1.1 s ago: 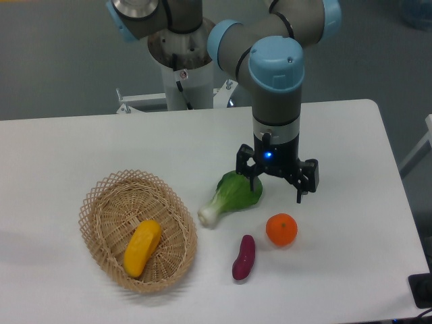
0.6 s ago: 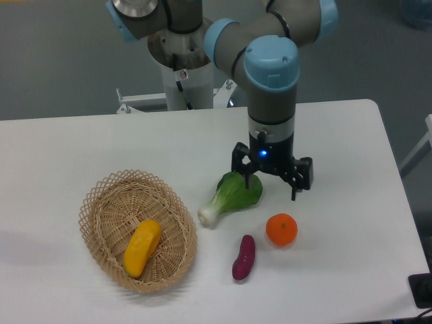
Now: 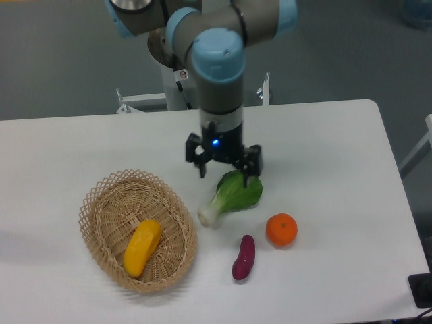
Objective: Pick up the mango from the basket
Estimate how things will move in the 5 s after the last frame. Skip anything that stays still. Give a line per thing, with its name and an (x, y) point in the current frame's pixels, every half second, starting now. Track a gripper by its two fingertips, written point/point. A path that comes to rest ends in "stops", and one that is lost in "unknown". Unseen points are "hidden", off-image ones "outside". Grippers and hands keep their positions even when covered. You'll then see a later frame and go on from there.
yellow mango: (142, 248) (142, 248) (142, 248) (142, 248) (142, 248) (141, 248) (138, 249) (176, 236) (225, 220) (298, 194) (330, 182)
gripper: (247, 180)/(207, 172) (196, 214)/(158, 206) (176, 237)/(139, 228) (163, 239)/(128, 229) (159, 241)/(125, 230) (158, 242)/(124, 231) (152, 242)/(132, 235) (163, 240)/(142, 234) (230, 214)/(207, 209) (311, 186)/(287, 179) (348, 174)/(325, 165)

